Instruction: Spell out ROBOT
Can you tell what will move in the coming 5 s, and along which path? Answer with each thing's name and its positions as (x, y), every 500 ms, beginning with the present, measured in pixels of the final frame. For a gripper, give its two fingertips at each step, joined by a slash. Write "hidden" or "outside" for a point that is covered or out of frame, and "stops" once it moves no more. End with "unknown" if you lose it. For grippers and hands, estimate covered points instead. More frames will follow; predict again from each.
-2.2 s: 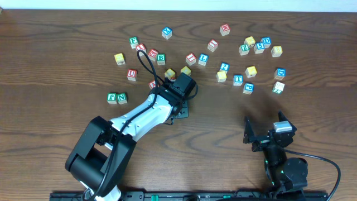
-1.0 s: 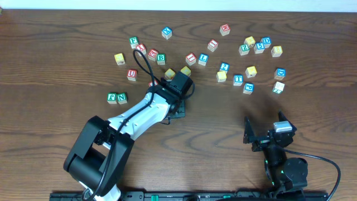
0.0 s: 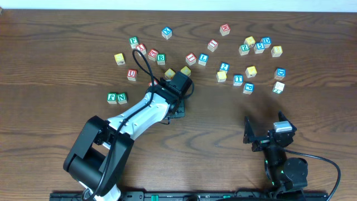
robot's left gripper: (168, 112)/(173, 112) (168, 112)/(173, 112) (166, 113)/(172, 112) (162, 115)/(170, 115) (159, 118)/(167, 117) (158, 117)/(167, 117) (159, 116)/(168, 116) (158, 116)/(170, 116) (158, 115)/(170, 116) (158, 109)/(171, 109) (139, 99)/(156, 98)

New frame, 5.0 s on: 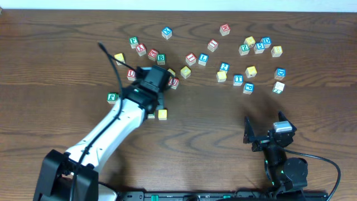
robot's left gripper: (139, 99)/(156, 98) (129, 100)/(138, 100) (137, 106)/(138, 106) (142, 109)/(143, 109) (145, 110)/(146, 111) (144, 108)/(145, 108) (141, 109)/(142, 109) (144, 110)/(145, 110) (145, 111)/(146, 112) (146, 114)/(147, 114) (147, 115)/(148, 115)

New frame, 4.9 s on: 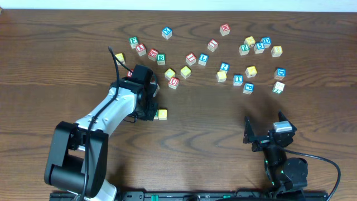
robot's left gripper: (147, 115)/(148, 115) (148, 113)/(149, 113) (148, 114)/(149, 115) (148, 114)/(149, 114) (150, 114)/(151, 114) (147, 113)/(148, 114) (139, 108)/(140, 108) (142, 74)/(145, 75) (140, 64)/(163, 69) (141, 51)/(165, 54) (144, 59)/(166, 61)

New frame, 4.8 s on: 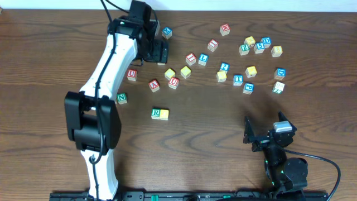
robot's left gripper: (144, 56)/(166, 58) (143, 59)/(166, 62) (144, 55)/(167, 58) (150, 58)/(173, 61) (154, 59)/(175, 60) (155, 65)/(175, 64) (153, 63)/(170, 62) (158, 61)/(172, 61) (157, 60)/(171, 59) (158, 59)/(168, 59) (160, 59)/(167, 60)

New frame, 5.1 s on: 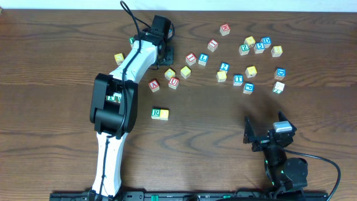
robot's left gripper: (160, 59)/(166, 60) (160, 59)/(166, 60) (152, 42)/(158, 43) (147, 61)/(155, 62) (170, 105)/(177, 106) (177, 112)/(183, 112) (177, 114)/(183, 114) (175, 117)/(181, 117) stops

